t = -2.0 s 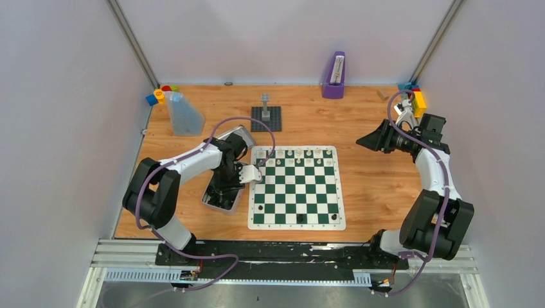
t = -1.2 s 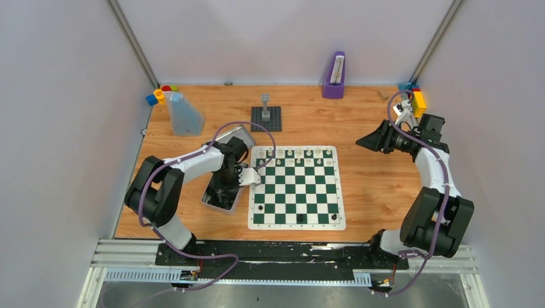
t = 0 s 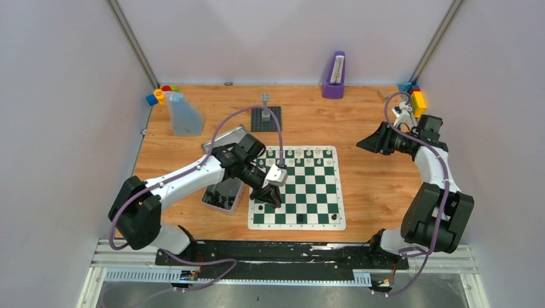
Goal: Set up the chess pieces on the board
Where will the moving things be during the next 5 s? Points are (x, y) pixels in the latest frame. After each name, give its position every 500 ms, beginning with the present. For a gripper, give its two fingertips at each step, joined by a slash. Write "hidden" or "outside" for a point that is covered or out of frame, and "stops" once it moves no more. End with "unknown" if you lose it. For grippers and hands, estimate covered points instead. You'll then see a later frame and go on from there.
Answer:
black chess piece: (278, 206) (288, 217) stops
robot's left gripper: (282, 204)/(281, 206) (291, 217)/(290, 219) (295, 217)/(294, 218) (296, 220)/(295, 222) (296, 220)/(295, 221) (297, 218)/(295, 221) (296, 217)/(293, 222) (280, 196)/(278, 201) (242, 180)/(242, 186) (226, 171)/(231, 191) (222, 175)/(227, 194)

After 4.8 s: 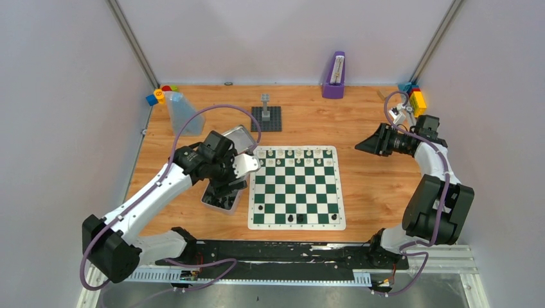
black chess piece: (224, 200) (224, 200) (224, 200) (224, 199) (224, 193) (227, 182) (252, 169) (284, 153) hidden hidden hidden
robot's left gripper: (225, 172)/(231, 193) (219, 176)/(224, 194) (222, 186)/(226, 201) (224, 194)/(226, 203) (225, 189)/(226, 192) (228, 179)/(229, 182) (254, 161)/(255, 162) (285, 150)/(286, 150) (293, 144)/(295, 143) stops
robot's right gripper: (356, 146)/(360, 147) (357, 145)/(362, 145) (357, 144)/(362, 144) (357, 144)/(362, 144) (357, 144)/(362, 144) (357, 144)/(362, 144) (328, 144)/(332, 140) (297, 151)/(301, 143) (285, 155)/(290, 145) (288, 152)/(292, 144) (293, 150)/(296, 144)

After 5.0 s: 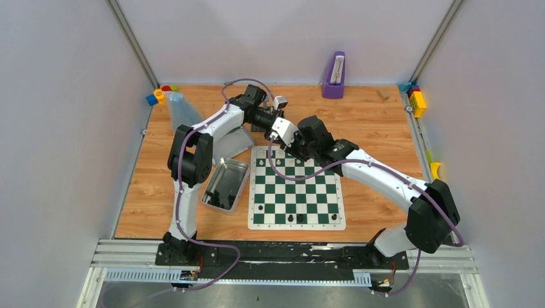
robot's left gripper: (294, 145)/(295, 144) (294, 145)/(295, 144) (294, 145)/(295, 145) (292, 148)/(295, 144) (273, 142)/(279, 141) (242, 137)/(255, 143) (228, 138)/(242, 147) (226, 138)/(241, 148) (225, 138)/(240, 148) (223, 139)/(238, 150) (215, 174)/(223, 187)
robot's right gripper: (293, 150)/(296, 144) (293, 150)/(296, 145) (293, 150)/(294, 148) (294, 151)/(295, 149) (300, 174)/(300, 172) (313, 203)/(314, 201) (316, 220)/(316, 217) (316, 219)/(316, 217) (315, 221)/(316, 217) (313, 221)/(315, 207) (315, 193)/(320, 181)

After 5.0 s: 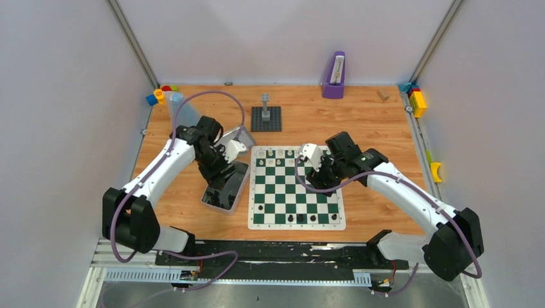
black chess piece: (216, 195) (216, 195) (216, 195) (216, 195) (238, 173) (260, 151) (283, 129) (290, 127) (296, 126) stops
robot's left gripper: (214, 176)/(222, 189) (218, 184)/(222, 195) (216, 184)/(220, 195) (217, 189)/(219, 195) (225, 178)/(227, 182) (245, 150)/(248, 154) (283, 123)/(286, 123) (292, 124)/(294, 122) (294, 125)/(295, 122) stops
robot's right gripper: (316, 192)/(321, 180) (316, 193)/(321, 183) (317, 196)/(322, 186) (317, 196)/(322, 185) (317, 195)/(322, 185) (306, 170)/(311, 160) (298, 137)/(305, 129) (295, 134)/(301, 129) stops

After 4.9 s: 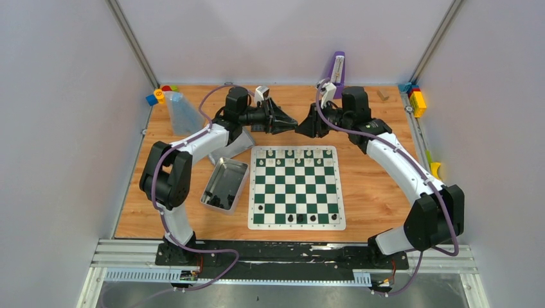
black chess piece: (298, 128) (298, 128) (301, 134) hidden hidden hidden (280, 219) stops
robot's left gripper: (297, 127)/(298, 123) (296, 130)/(299, 124) (284, 126)/(292, 118) (222, 105)/(241, 105) (190, 105)/(215, 112) (189, 108)/(215, 115) (189, 111)/(215, 119) (190, 111)/(215, 119) (190, 111)/(215, 119) (192, 122)/(215, 135) (210, 172)/(221, 185)
robot's right gripper: (296, 130)/(299, 129) (298, 128)/(299, 128) (301, 136)/(303, 134) (284, 189)/(284, 186) (278, 206)/(278, 204) (283, 215)/(283, 213) (282, 219)/(281, 216) (282, 219)/(282, 217) (282, 222)/(281, 213) (278, 208)/(279, 196) (299, 175)/(303, 166)

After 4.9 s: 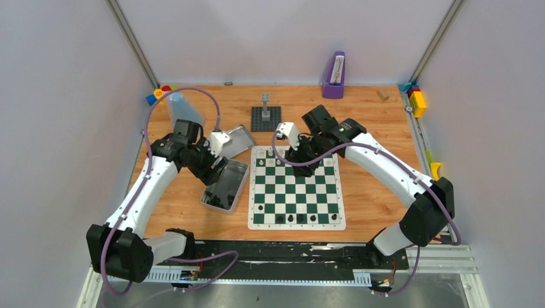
robot's left gripper: (206, 167)/(219, 180) (221, 181)/(228, 192) (216, 183)/(221, 193) (214, 187)/(215, 196) (212, 188)/(212, 197) (211, 190)/(211, 197) (211, 192)/(211, 194) (218, 182)/(218, 183) (244, 185)/(244, 185) (273, 202)/(273, 203) (274, 205)/(274, 205)
robot's right gripper: (295, 176)/(299, 166) (310, 177)/(315, 170) (312, 179)/(316, 172) (312, 181)/(316, 174) (312, 181)/(316, 175) (312, 181)/(316, 175) (312, 181)/(316, 175) (312, 181)/(316, 175) (332, 168)/(336, 164) (353, 155)/(359, 153) (352, 156)/(357, 154)

